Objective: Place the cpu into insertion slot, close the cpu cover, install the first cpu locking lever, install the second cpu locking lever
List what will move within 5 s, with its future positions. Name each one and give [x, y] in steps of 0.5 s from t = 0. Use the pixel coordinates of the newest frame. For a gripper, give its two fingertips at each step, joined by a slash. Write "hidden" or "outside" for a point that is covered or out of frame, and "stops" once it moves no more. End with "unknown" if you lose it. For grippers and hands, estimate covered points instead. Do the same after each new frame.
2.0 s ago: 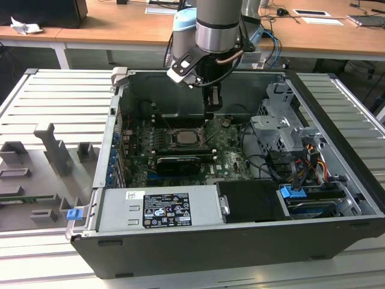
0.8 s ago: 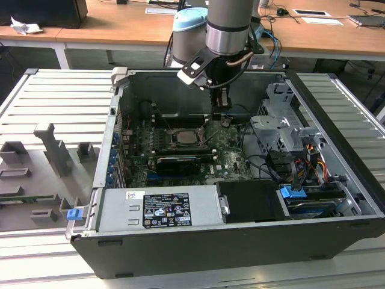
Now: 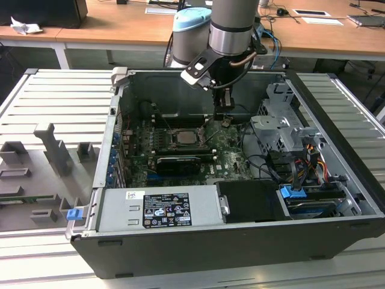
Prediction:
gripper: [218, 122]/[218, 121] [220, 122]/[220, 121] [223, 122]/[223, 122] [225, 123]/[225, 123] [224, 126]/[224, 126] [221, 126]/[221, 126] [220, 126]/[220, 126] [218, 126]/[218, 126] [216, 126]/[216, 126] [215, 126]/[215, 126] [213, 126]/[213, 126]

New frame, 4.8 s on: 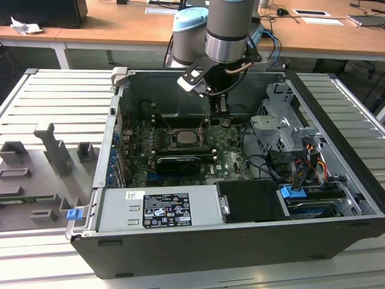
metal cpu cover: [202, 126] [201, 126] [200, 126] [193, 131] [187, 137] stops
gripper: [214, 126]/[214, 126] [212, 126]/[212, 126] [209, 126]/[209, 126] [207, 127]/[207, 126] [205, 128]/[204, 128] [202, 130]/[202, 130] [198, 131]/[198, 130] [195, 131]/[194, 131] [191, 132]/[191, 131] stops

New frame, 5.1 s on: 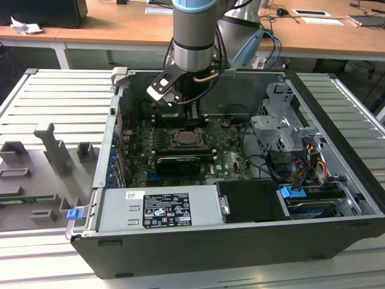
gripper: [189, 132]/[189, 132] [189, 130]/[189, 130] [190, 123]/[190, 123] stops

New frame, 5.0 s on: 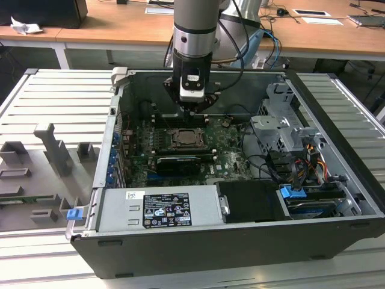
gripper: [188, 123]/[188, 123] [188, 123]/[187, 123] [187, 124]/[187, 123] [187, 124]/[187, 124] [187, 124]/[186, 124] [186, 125]/[186, 125] [183, 125]/[183, 125] [176, 125]/[176, 125] [172, 125]/[172, 125] [166, 125]/[166, 125] [159, 125]/[159, 125]

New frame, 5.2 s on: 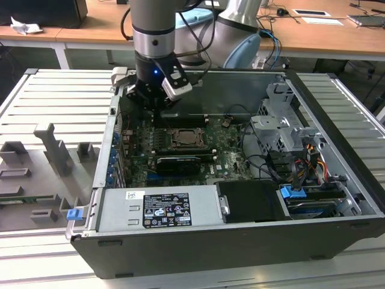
cpu locking lever: [166, 122] [166, 122] [166, 122] [167, 122] [171, 123] [176, 123] [180, 123] [183, 123] stops
gripper: [157, 124]/[157, 124] [155, 123]/[155, 123] [154, 121]/[154, 121] [154, 120]/[154, 120] [155, 119]/[155, 119] [160, 119]/[159, 119] [170, 118]/[169, 118] [178, 118]/[177, 118] [182, 117]/[182, 117] stops

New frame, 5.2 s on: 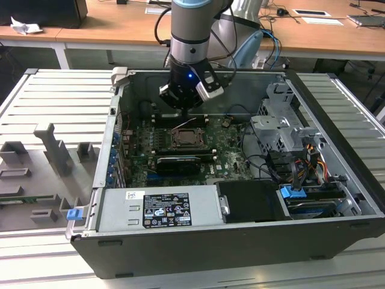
gripper: [183, 120]/[183, 120] [185, 122]/[185, 122] [186, 122]/[186, 122] [188, 123]/[188, 123] [190, 124]/[190, 124] [191, 125]/[191, 125] [191, 126]/[191, 126] stops

